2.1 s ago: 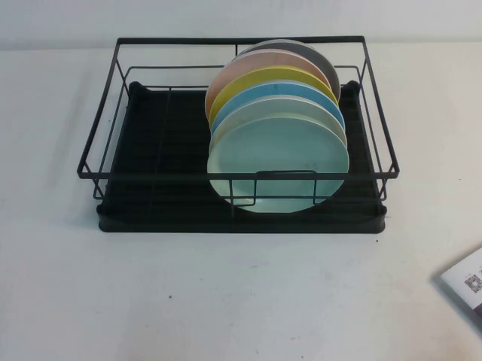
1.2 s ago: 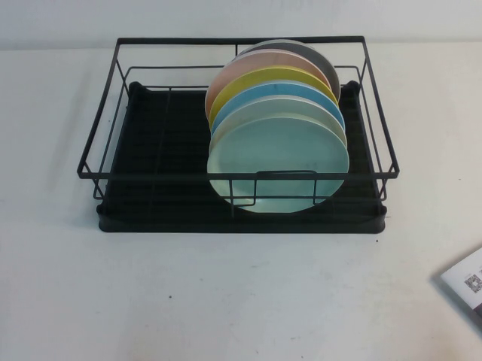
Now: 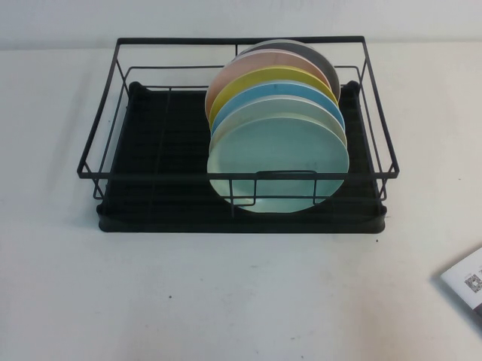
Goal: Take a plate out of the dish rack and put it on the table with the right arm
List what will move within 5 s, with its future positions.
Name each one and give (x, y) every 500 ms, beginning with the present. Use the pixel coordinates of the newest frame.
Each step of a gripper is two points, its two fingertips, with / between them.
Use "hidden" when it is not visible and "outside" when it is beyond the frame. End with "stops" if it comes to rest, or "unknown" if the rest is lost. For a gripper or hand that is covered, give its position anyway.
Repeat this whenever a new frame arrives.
mint green plate: (278, 163) (278, 163) (278, 163) (278, 163) (278, 163) (279, 163) (279, 163) (279, 155) (281, 125) (282, 163) (283, 218)
robot's right gripper: outside (464, 132)/(464, 132) (324, 105)/(326, 103) (297, 144)/(304, 125) (289, 123)/(295, 102) (288, 128)/(294, 108) (291, 136)/(296, 117) (293, 126)/(296, 117) (299, 93)/(302, 85) (324, 26)/(327, 20) (354, 155)/(359, 153)

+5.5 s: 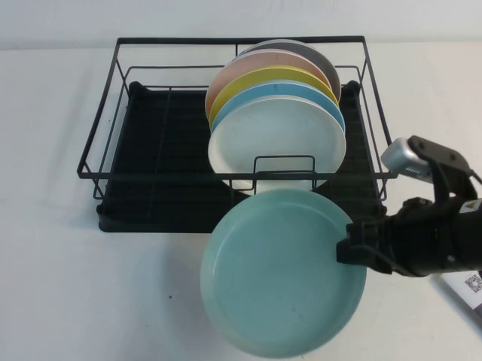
mint green plate: (283, 273) (267, 284) (265, 285) (264, 290) stops
robot's right gripper: (342, 252)/(346, 253) (319, 269)/(324, 271) (316, 273)/(324, 276) (332, 246)/(353, 253) (411, 237)/(411, 236) (462, 349)/(462, 349) outside outside outside outside outside

